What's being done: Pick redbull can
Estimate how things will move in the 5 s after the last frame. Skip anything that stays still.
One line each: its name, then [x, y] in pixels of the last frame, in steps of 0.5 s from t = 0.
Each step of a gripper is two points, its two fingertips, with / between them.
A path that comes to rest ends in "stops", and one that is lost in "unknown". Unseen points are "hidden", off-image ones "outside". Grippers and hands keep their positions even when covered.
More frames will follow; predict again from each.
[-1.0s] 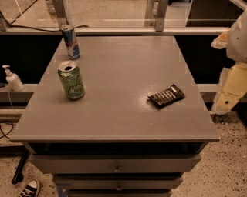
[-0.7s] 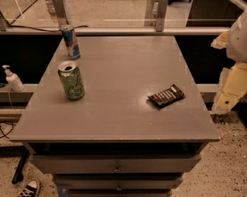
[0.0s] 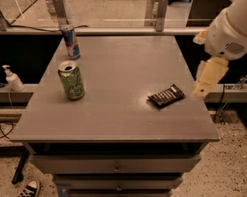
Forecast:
robot gripper: [195, 98]/[195, 40] [159, 86]/[169, 36] [127, 74]/[146, 32] [123, 75]/[141, 33] [115, 73]/[132, 32] [104, 67]/[119, 29] [91, 61]/[108, 25] [80, 58]/[97, 24] [70, 56]/[88, 26] [67, 50]/[80, 31] [63, 46]/[73, 35]

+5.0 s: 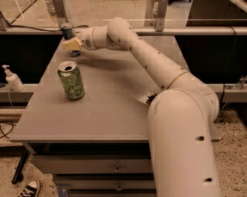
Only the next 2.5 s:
blue and silver Red Bull can: [71, 40] [71, 40] [71, 40] [71, 40] [71, 40] [73, 31]
robot gripper: [63, 46]/[73, 35] [61, 50]/[74, 32] [61, 51]/[74, 31] [64, 46]/[72, 35] [66, 44]/[72, 36] [68, 36]/[74, 28]

